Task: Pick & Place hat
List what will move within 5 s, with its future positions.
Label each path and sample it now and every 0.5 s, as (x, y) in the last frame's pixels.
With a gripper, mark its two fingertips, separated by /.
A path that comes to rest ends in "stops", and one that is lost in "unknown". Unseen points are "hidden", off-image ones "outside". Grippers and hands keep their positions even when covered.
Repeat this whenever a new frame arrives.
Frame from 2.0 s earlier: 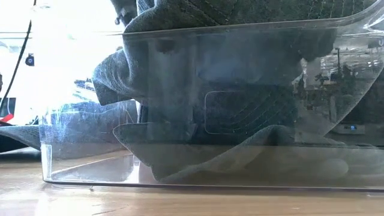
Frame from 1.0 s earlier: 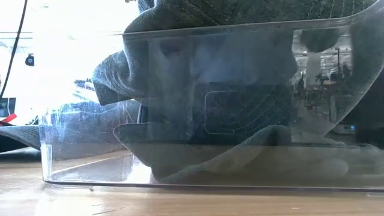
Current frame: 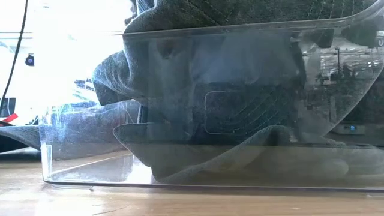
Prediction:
black robot gripper: (162, 51)/(177, 42) (162, 51)/(177, 42) (162, 51)/(177, 42) (162, 51)/(177, 42) (162, 51)/(177, 42) (162, 51)/(177, 42) (162, 51)/(177, 42) (162, 51)/(177, 42) (159, 43)/(174, 34) outside outside

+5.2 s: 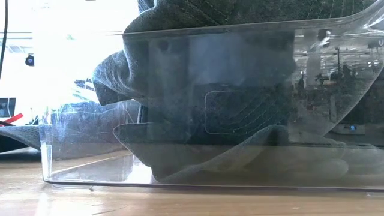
clear plastic bin: (215, 102) (215, 102) (215, 102) (215, 102) (215, 102) (210, 96) (230, 71) (224, 104) stops
dark green-gray baseball cap: (237, 81) (237, 81) (237, 81) (237, 81) (237, 81) (232, 76) (243, 50) (250, 82) stops
black robot gripper: outside (122, 19)/(129, 10) (102, 47)/(106, 31) (91, 70)/(95, 54) (91, 75)/(93, 58) (88, 72)/(89, 48) (63, 58)/(86, 63) (79, 72)/(100, 69) (101, 58)/(120, 51) (123, 43)/(140, 32) (119, 49)/(130, 40)

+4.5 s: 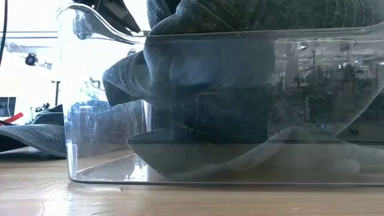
black robot gripper: (123, 43)/(140, 32) (119, 49)/(130, 40) (113, 56)/(120, 47) (97, 64)/(114, 54) (79, 69)/(98, 59) (61, 82)/(74, 75) (60, 105)/(72, 101) (65, 105)/(79, 101) (70, 99)/(85, 94) (77, 95)/(92, 89) (84, 90)/(99, 84)

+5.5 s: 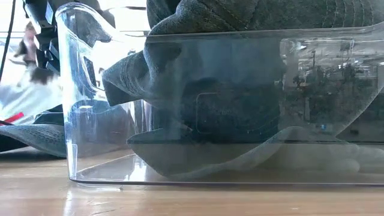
black robot gripper: (84, 90)/(99, 84) (99, 63)/(110, 59) (87, 45)/(101, 39) (77, 46)/(92, 41) (64, 54)/(89, 45) (66, 63)/(89, 53) (72, 74)/(90, 62) (64, 75)/(79, 64) (28, 50)/(41, 45) (5, 58)/(15, 57) (1, 112)/(5, 110)

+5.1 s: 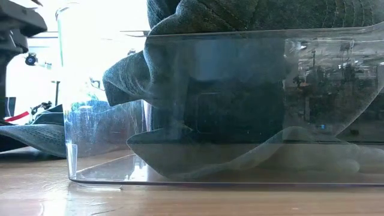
blue denim baseball cap: (71, 129) (57, 123) (61, 127) (70, 128) (73, 128) (73, 128) (73, 128) (73, 128) (99, 111) (130, 90) (162, 69)
black robot gripper: (0, 123)/(3, 120) (0, 114)/(0, 108) (0, 108)/(0, 105) (11, 123)/(26, 115) (36, 120)/(55, 110) (70, 103)/(86, 96) (91, 100)/(107, 94) (103, 107)/(120, 101) (115, 93)/(132, 87) (128, 75)/(142, 67) (141, 57)/(153, 48)

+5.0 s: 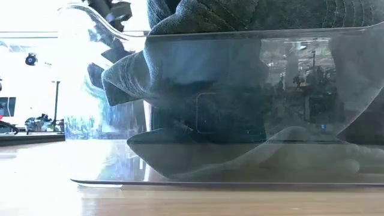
blue denim baseball cap: (162, 69) hidden (174, 9) (162, 9) (174, 21) hidden hidden hidden hidden hidden hidden
black robot gripper: (141, 57)/(153, 48) outside outside outside (165, 27)/(177, 21) (157, 50)/(169, 38) (142, 63)/(151, 49) (125, 74)/(130, 58) (113, 83)/(115, 65) (109, 86)/(112, 69) (105, 90)/(108, 73)

